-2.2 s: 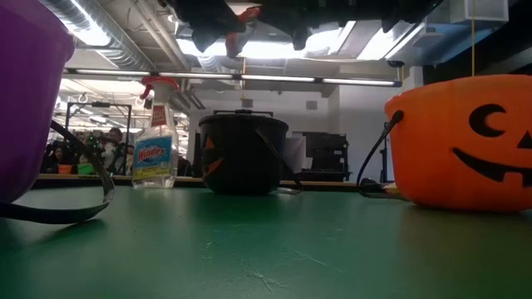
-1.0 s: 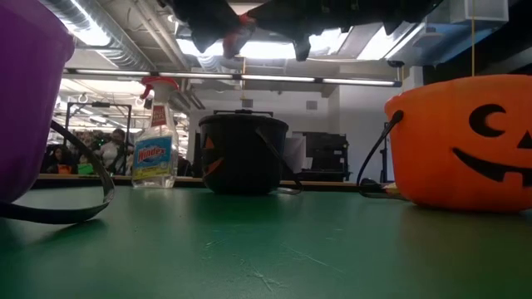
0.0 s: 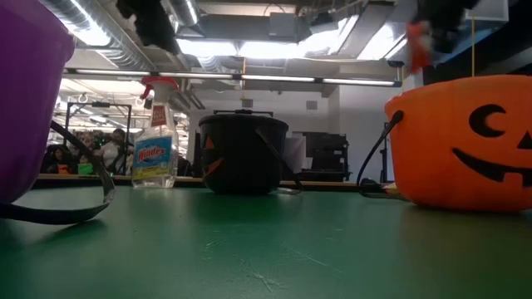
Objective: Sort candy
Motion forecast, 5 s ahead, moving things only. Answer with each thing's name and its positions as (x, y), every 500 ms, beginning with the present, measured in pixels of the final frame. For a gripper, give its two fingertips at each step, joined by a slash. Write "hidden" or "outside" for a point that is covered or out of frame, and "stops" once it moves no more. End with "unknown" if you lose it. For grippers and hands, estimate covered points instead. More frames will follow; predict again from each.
yellow wrapped candy: (396, 192) (396, 192) (396, 192) (396, 192) (396, 192) (396, 192) (399, 191) (386, 161) (309, 41) hidden hidden
robot's left gripper: (179, 51)/(173, 36) (171, 53)/(169, 38) (200, 44)/(200, 35) (210, 79)/(214, 75) (207, 94)/(209, 89) (200, 107)/(203, 103) (197, 87)/(200, 82) (200, 70)/(201, 62) (225, 19)/(221, 5) outside outside
robot's right gripper: (410, 23)/(410, 24) (470, 73)/(466, 82) (400, 48)/(399, 57) (370, 66)/(380, 73) (399, 138)/(408, 139) (397, 167)/(402, 171) (401, 198)/(405, 197) (378, 168)/(379, 168) (306, 49)/(306, 50) outside outside

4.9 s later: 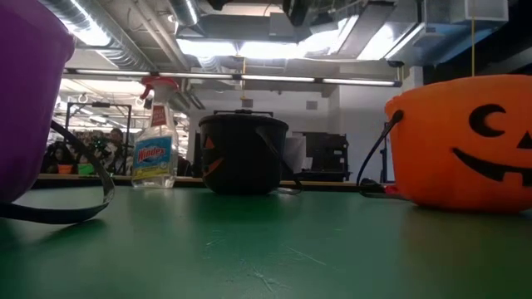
robot's left gripper: outside outside outside outside outside outside outside (192, 16)/outside (188, 34)/(173, 16) (190, 37)/(176, 20) (190, 36)/(176, 19)
robot's right gripper: outside outside outside outside outside outside/(290, 9) (339, 25)/(340, 45) (372, 41)/(377, 56) (395, 77)/(402, 87) (400, 85)/(407, 92) (405, 110)/(414, 114)

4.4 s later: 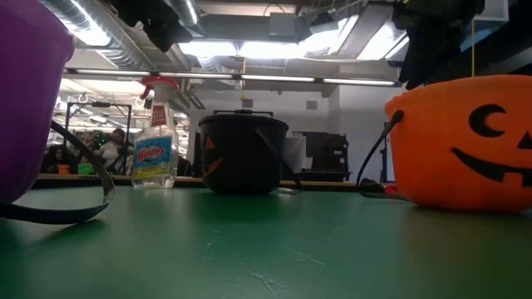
red wrapped candy: (396, 191) (396, 191) (396, 191) (396, 191) (396, 191) (396, 191) (396, 191) (396, 191) (396, 191) (396, 189) (385, 182)
robot's left gripper: (190, 37)/(177, 20) (190, 37)/(176, 20) (197, 36)/(185, 22) (206, 49)/(198, 36) (208, 47)/(199, 33) (208, 48)/(200, 34) (211, 41)/(203, 27) (212, 43)/(203, 33) (204, 65)/(196, 59) (202, 68)/(195, 60) (205, 64)/(199, 56)
robot's right gripper: (400, 82)/(407, 89) (406, 107)/(415, 112) (408, 120)/(419, 123) (398, 137)/(408, 139) (390, 145)/(399, 148) (392, 154)/(404, 159) (400, 175)/(409, 177) (401, 176)/(411, 177) (395, 195)/(405, 195) (399, 195)/(402, 195) (392, 188)/(392, 188)

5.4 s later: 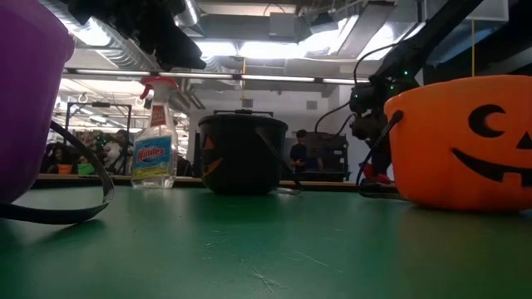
red wrapped candy: (375, 175) (339, 126) (299, 77) (276, 73) (262, 95) hidden hidden hidden hidden hidden hidden
robot's left gripper: (205, 64)/(201, 53) (209, 57)/(205, 46) (221, 37)/(216, 24) (221, 36)/(218, 25) (188, 58)/(186, 50) (174, 43)/(169, 30) (174, 43)/(168, 30) (172, 36)/(163, 19) (170, 44)/(161, 28) (170, 40)/(160, 22) (179, 32)/(170, 13)
robot's right gripper: (374, 176)/(374, 176) (353, 142)/(353, 142) (298, 74)/(298, 75) (276, 74)/(276, 75) (260, 89)/(264, 97) (258, 84)/(264, 98) stops

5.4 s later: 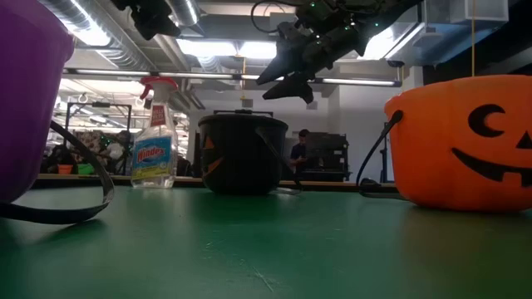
robot's left gripper: (179, 32)/(169, 13) (179, 32)/(169, 13) (177, 34)/(168, 15) (177, 34)/(168, 16) (165, 74)/(158, 61) (163, 75)/(157, 59) (160, 72)/(153, 55) (113, 94)/(109, 80) (90, 137)/(91, 132) (39, 175)/(46, 175) (31, 174)/(40, 176)

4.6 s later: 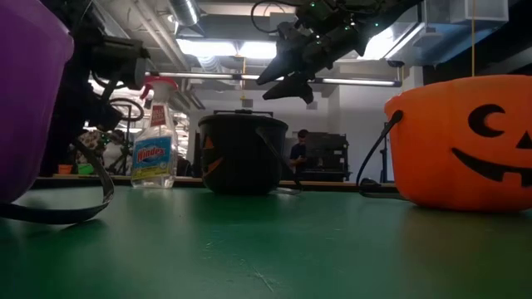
robot's left gripper: (37, 175)/(45, 175) (32, 175)/(41, 176) (67, 173)/(73, 176) (107, 169)/(109, 170) (160, 148)/(161, 149) (166, 94)/(167, 93) outside (140, 22)/(140, 22) (138, 52)/(138, 52) (143, 59)/(143, 59) (143, 59)/(143, 59)
robot's right gripper: (257, 83)/(263, 97) (257, 83)/(263, 97) (257, 83)/(263, 97) (257, 83)/(263, 97) (251, 75)/(260, 91) outside/(315, 13) (389, 18)/(390, 36) (423, 53)/(417, 69) (431, 59)/(430, 59) (428, 70)/(427, 70) (428, 70)/(427, 71)

